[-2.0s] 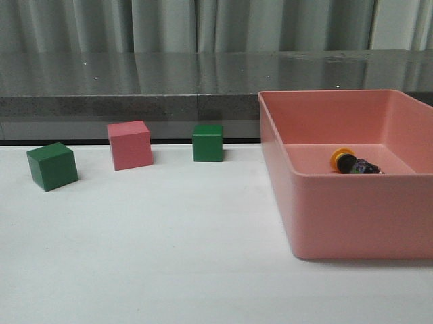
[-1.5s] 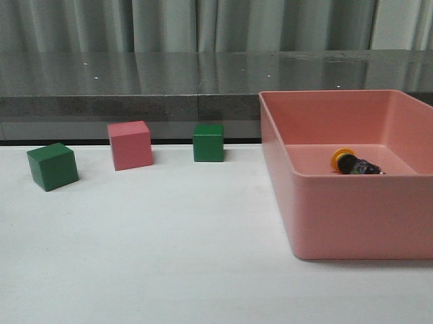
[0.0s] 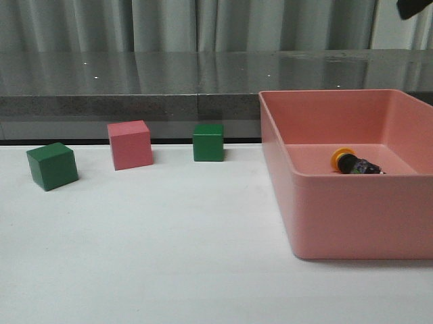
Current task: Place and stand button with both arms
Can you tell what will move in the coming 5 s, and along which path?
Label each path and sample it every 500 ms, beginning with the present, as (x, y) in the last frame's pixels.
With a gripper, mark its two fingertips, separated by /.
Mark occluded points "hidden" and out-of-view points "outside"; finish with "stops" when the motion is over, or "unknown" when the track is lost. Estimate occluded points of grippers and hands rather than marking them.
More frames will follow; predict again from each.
yellow-capped push button: (357, 164) (357, 164) (356, 159) (354, 154) (279, 131) (185, 104) (158, 171) (151, 193) (155, 196) stops
robot's right gripper: outside (401, 76)/outside (385, 146)/(421, 148) (389, 164)/(408, 165) (366, 51)/(383, 52) (230, 88)/(236, 80) (190, 163)/(195, 150) (184, 181)/(189, 168) (183, 185)/(190, 166) (179, 172)/(190, 143) (198, 44)/(215, 34)

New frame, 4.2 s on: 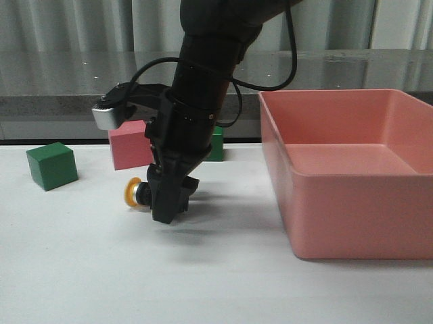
robot's right gripper: (182, 188)/(191, 164) (175, 126)/(189, 101) outside outside outside stops

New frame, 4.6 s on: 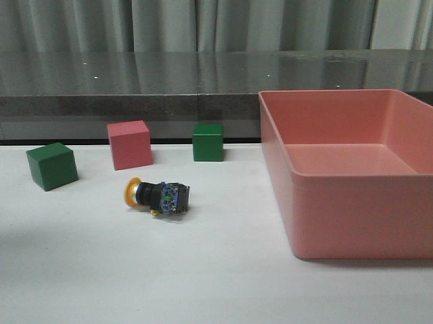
robot's left gripper: outside outside/(29, 12) (104, 90)/(111, 100) (121, 112)/(125, 125) (143, 151)/(145, 171) (145, 175)/(148, 198) (146, 186)/(149, 210) (148, 185)/(149, 212) (149, 183)/(149, 212) (151, 183)/(150, 211) (153, 188)/(142, 217)

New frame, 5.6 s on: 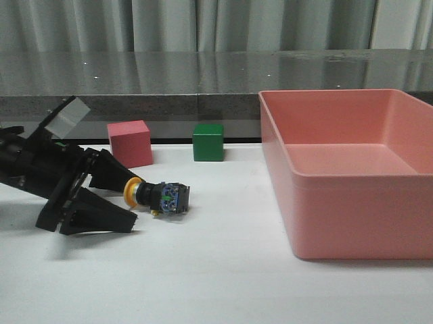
yellow-capped push button: (157, 196) (157, 196) (157, 196) (148, 179) (133, 151) (118, 123) (106, 134) (103, 152) (105, 168) (106, 177) (106, 182)
robot's left gripper: (146, 197)/(135, 223) (147, 194)/(137, 219) (148, 192)/(138, 217) (153, 190)/(148, 210) (149, 200)/(145, 212) (113, 116)/(108, 125) (92, 117)/(83, 129) (101, 123)/(90, 138) (103, 144)/(92, 159) (105, 163)/(93, 178) (110, 164)/(97, 179)

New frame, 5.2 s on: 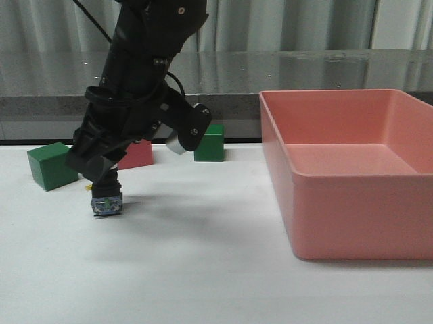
robot's left gripper: (110, 164)/(97, 180) (123, 169)/(99, 202) (129, 133)/(110, 166) (81, 25)/(81, 33) outside outside stops

